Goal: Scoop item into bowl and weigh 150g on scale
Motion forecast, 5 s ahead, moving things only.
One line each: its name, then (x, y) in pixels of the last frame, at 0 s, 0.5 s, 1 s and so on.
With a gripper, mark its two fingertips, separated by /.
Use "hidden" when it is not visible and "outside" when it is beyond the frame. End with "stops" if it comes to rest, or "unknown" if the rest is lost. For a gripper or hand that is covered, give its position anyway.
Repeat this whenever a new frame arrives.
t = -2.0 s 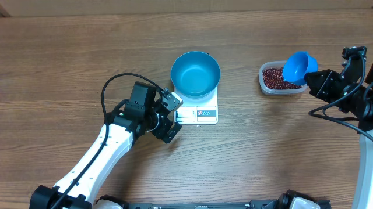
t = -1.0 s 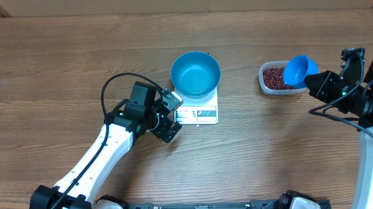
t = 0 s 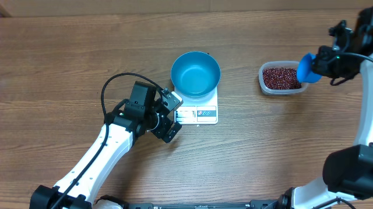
blue measuring scoop: (309, 69) (304, 68) (299, 71) (296, 76) (292, 79) (287, 78) (282, 77) (280, 76) (284, 76) (289, 73) (288, 69)
robot's right gripper: (314, 69)/(314, 69) (305, 65)/(305, 65) (302, 67)/(302, 67) (295, 74)/(295, 74) (289, 81)/(289, 81) (284, 84)/(284, 84) (278, 85)/(278, 85) (274, 84)/(274, 84) (286, 82)/(286, 82) (296, 78)/(296, 78) (296, 75)/(296, 75)

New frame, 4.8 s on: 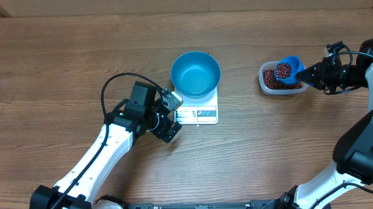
blue measuring scoop: (291, 71) (283, 67) (268, 66) (235, 63) (210, 65) (203, 70) (198, 67) (196, 61) (211, 46) (269, 40) (298, 60)
robot's right gripper: (297, 77)/(297, 77) (292, 74)/(292, 74) (274, 73)/(274, 73) (243, 66)/(243, 66) (220, 72)/(220, 72) (209, 75)/(209, 75) (208, 73)/(208, 73) (205, 72)/(205, 72) (206, 68)/(206, 68) (281, 50)/(281, 50) (297, 73)/(297, 73)

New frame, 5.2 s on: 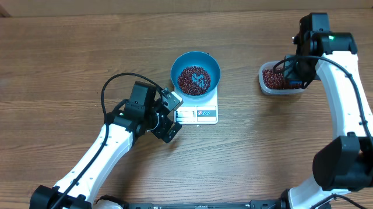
blue measuring scoop: (295, 73) (294, 78) hidden hidden hidden hidden hidden (274, 77) (275, 77) (278, 77) (287, 77)
robot's right gripper: (296, 77)/(296, 77) (295, 79)/(295, 79) (292, 83)/(292, 83) (288, 88)/(288, 88) (281, 92)/(281, 92) (278, 92)/(278, 92) (275, 92)/(275, 92) (269, 91)/(269, 91) (272, 90)/(272, 90) (276, 87)/(276, 87) (285, 86)/(285, 86)

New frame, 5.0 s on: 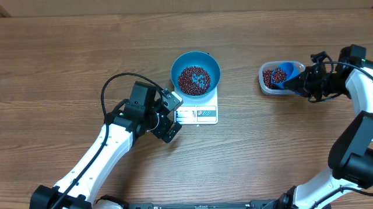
blue measuring scoop: (287, 77) (283, 75) (284, 71) (260, 60) (224, 62) (206, 68) (203, 66) (199, 64) (198, 56) (199, 54) (234, 38)
robot's right gripper: (285, 86)/(285, 86) (284, 85)/(284, 85) (285, 82)/(285, 82) (262, 72)/(262, 72) (226, 74)/(226, 74) (210, 78)/(210, 78) (208, 71)/(208, 71) (207, 71)/(207, 71) (204, 71)/(204, 71) (205, 71)/(205, 71) (240, 54)/(240, 54)

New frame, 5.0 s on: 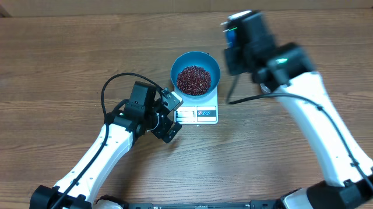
blue measuring scoop: (234, 38) (277, 49) (282, 59) hidden hidden (297, 78) (292, 79) (286, 79) (281, 79) (277, 78) (274, 77)
robot's right gripper: (240, 54)/(240, 54) (282, 67)/(282, 67) (286, 75)/(286, 75) (291, 71)/(291, 71) (294, 77)/(294, 77) (296, 79)/(296, 79) (291, 84)/(291, 84) (282, 87)/(282, 87) (277, 88)/(277, 88) (271, 87)/(271, 87) (272, 88)/(272, 88)

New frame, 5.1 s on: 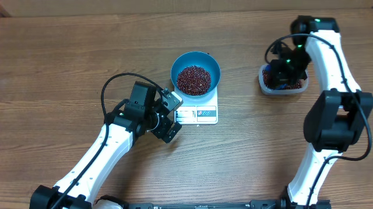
blue measuring scoop: (274, 77) (277, 74) (280, 71) (283, 68) (276, 63) (252, 56) (222, 60) (203, 64) (201, 62) stops
robot's right gripper: (273, 87)/(273, 87) (281, 82)/(281, 82) (289, 80)/(289, 80) (289, 77)/(289, 77) (285, 72)/(285, 72) (257, 67)/(257, 67) (228, 71)/(228, 71) (211, 74)/(211, 74) (209, 68)/(209, 68) (207, 71)/(207, 71) (203, 72)/(203, 72)

